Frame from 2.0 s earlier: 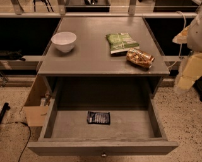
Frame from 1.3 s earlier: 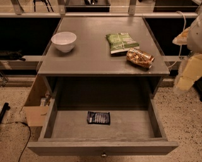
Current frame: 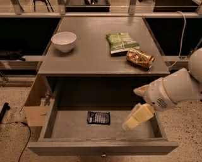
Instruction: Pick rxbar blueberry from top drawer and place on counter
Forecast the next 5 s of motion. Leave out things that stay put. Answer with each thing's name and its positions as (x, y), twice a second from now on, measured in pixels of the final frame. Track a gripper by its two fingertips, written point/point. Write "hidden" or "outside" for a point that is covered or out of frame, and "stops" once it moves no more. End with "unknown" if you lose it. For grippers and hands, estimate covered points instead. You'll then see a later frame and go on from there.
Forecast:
robot gripper with yellow fingers: (125, 128)/(134, 91) (121, 127)/(132, 93) (116, 126)/(130, 94) (113, 125)/(128, 96) (110, 123)/(126, 97) (108, 120)/(127, 98) (106, 119)/(126, 98) (101, 121)/(120, 99) (98, 123)/(117, 100) (97, 125)/(116, 102) (95, 125)/(113, 102)

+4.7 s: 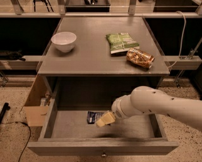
robot gripper with yellow fingers: (97, 125)/(116, 102) (94, 125)/(112, 102) (94, 125)/(112, 102) (96, 126)/(113, 104) (96, 126)/(113, 104) (96, 125)/(112, 104) (96, 123)/(111, 106) (100, 117)/(106, 110) (102, 116)/(105, 111) (101, 118)/(107, 110) (96, 126)/(112, 104)

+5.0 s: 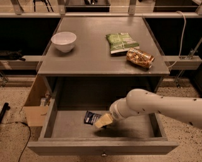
robot gripper with yellow fingers: (96, 126)/(112, 104) (95, 126)/(112, 104) (94, 127)/(111, 105) (94, 128)/(110, 106) (92, 130)/(109, 107) (89, 132)/(109, 107) (87, 135)/(108, 107) (88, 134)/(107, 109) (90, 129)/(105, 110) (92, 124)/(102, 113) (93, 122)/(101, 114)

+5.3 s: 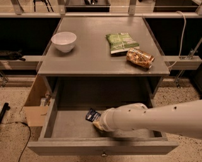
dark blue rxbar blueberry bar: (97, 119) (100, 114) (106, 103) (115, 97) (125, 89) (118, 90) (114, 81) (113, 80) (112, 79) (109, 74) (107, 61)
robot gripper with yellow fingers: (93, 122)/(101, 114) (97, 117)/(104, 109) (104, 107)/(111, 98) (113, 101)/(120, 92) (123, 93)/(130, 84) (116, 94)/(123, 85) (111, 86)/(118, 76) (111, 85)/(117, 75) (110, 84)/(116, 74) (107, 78)/(113, 68) (105, 65)/(110, 56)

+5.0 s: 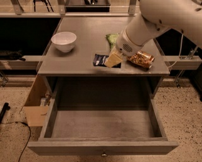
dark blue rxbar blueberry bar: (107, 61) (110, 65) (113, 69) (108, 65) (102, 61) (97, 56) (97, 54) (97, 54) (96, 55) (96, 58) (96, 59)
robot gripper with yellow fingers: (105, 65)/(110, 56) (108, 69)/(114, 59) (111, 73)/(117, 63) (106, 69)/(111, 59) (101, 64)/(106, 56) (96, 60)/(100, 52) (96, 57)/(100, 49) (95, 58)/(100, 50) (94, 59)/(99, 51) (94, 61)/(100, 49) (93, 64)/(102, 45)

